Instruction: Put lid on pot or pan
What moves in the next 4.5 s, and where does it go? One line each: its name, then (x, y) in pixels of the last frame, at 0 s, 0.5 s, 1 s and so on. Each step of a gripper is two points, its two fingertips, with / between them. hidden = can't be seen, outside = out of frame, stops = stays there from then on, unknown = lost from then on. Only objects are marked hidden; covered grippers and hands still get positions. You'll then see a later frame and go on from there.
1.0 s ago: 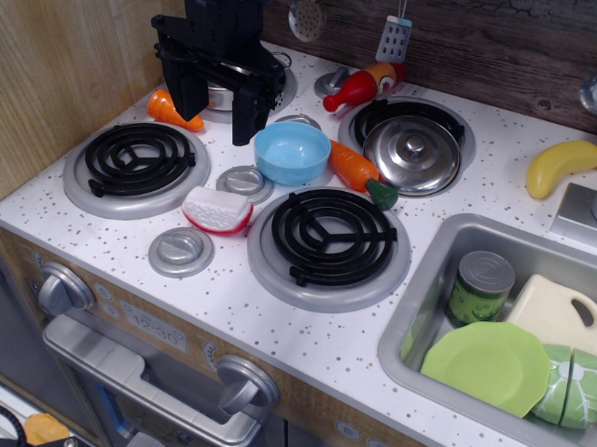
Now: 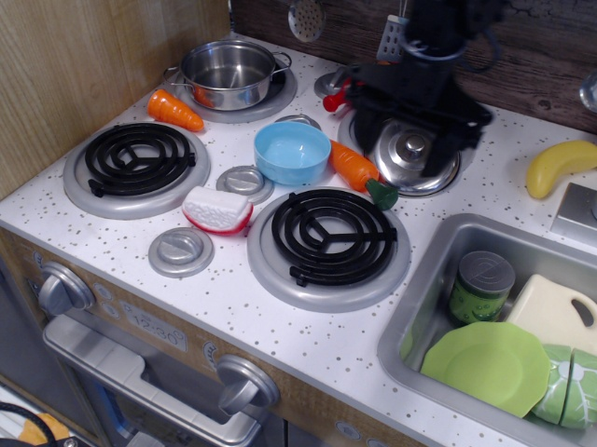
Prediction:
silver metal lid: (412, 156) (412, 156) (412, 156) (412, 155) (411, 155) (411, 159) (396, 135) (296, 95) (221, 63) (195, 50)
toy carrot with green stem: (360, 172) (360, 172) (360, 172) (360, 172) (360, 172) (359, 171) (335, 168) (345, 165) stops
black robot gripper: (364, 154)/(428, 176) (396, 143)/(455, 167) (404, 137)/(455, 160) (403, 144)/(440, 160) (401, 151)/(425, 160) (401, 155)/(422, 163) (386, 130)/(409, 140) (288, 85)/(307, 92) (212, 56)/(229, 63) (186, 43)/(202, 50)

